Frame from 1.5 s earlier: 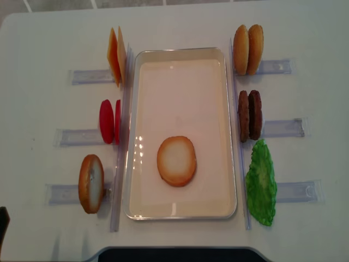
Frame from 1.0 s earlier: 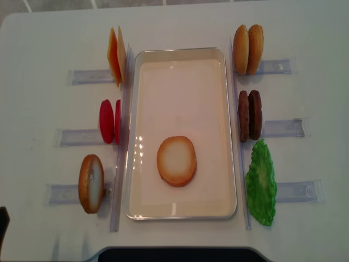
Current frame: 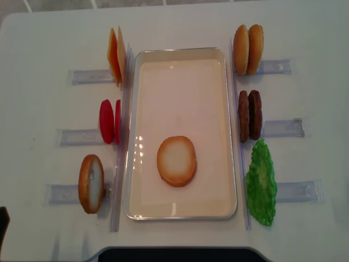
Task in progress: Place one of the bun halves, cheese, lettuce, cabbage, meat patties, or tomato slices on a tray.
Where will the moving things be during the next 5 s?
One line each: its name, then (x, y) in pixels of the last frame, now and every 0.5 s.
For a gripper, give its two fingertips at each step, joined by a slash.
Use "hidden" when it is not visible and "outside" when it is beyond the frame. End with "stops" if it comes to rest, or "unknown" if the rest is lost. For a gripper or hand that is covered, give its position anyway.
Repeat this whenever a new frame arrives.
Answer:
right gripper: outside outside outside (314, 158)/(334, 172) (277, 174)/(299, 187) (252, 182)/(273, 193) (241, 176)/(262, 185) (246, 170)/(266, 179) (246, 172)/(264, 180) (253, 172)/(258, 175) (254, 170)/(258, 172)

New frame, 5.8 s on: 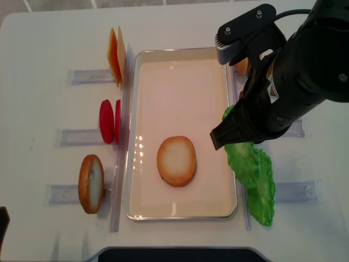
green lettuce leaf: (242, 146) (226, 151) (202, 151) (171, 153) (153, 163) (152, 162) (155, 161) (158, 159) (163, 158) stops
right gripper: (237, 135)/(241, 137) (226, 133)/(230, 136) (206, 128)/(209, 133) (176, 130)/(177, 136) (158, 140)/(160, 146) (157, 141)/(158, 146) (159, 139)/(161, 145) (162, 138)/(164, 144) (168, 138)/(169, 143) (170, 138)/(171, 143) (171, 138)/(173, 144)

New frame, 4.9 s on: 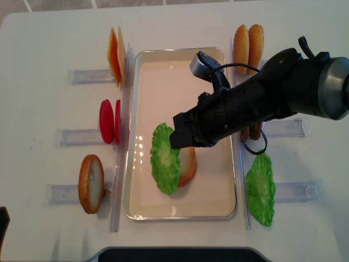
green lettuce leaf: (165, 158) (166, 158) (168, 158) (170, 158) (173, 160) (175, 161) stops
right gripper: (171, 138)/(172, 144) (174, 139)/(175, 144) (176, 139)/(178, 144) (178, 139)/(181, 144) (178, 143)/(191, 147) (180, 140)/(201, 146) (196, 129)/(218, 137) (236, 110)/(258, 118) (252, 98)/(274, 105) outside outside

